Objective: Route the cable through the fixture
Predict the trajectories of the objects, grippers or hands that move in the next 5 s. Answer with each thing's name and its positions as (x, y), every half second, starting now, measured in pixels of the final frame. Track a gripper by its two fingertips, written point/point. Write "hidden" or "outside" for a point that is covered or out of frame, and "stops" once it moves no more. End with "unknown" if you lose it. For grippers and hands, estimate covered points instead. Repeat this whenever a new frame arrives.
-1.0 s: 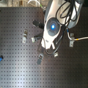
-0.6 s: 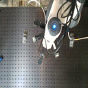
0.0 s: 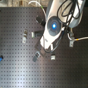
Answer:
white cable with colored marks: (56, 25) (56, 25) (56, 25) (57, 28) (58, 30) (59, 30) (57, 30) (57, 29) (56, 28) (56, 27) (55, 26)
robot's right gripper: (51, 36)/(51, 35) (51, 37)/(52, 36) (51, 36)/(51, 36) (51, 36)/(51, 36) (54, 40)/(54, 40) (54, 37)/(55, 37) (52, 38)/(53, 38) (52, 36)/(53, 36) (51, 36)/(52, 36) (52, 34)/(52, 34) (49, 33)/(50, 33)

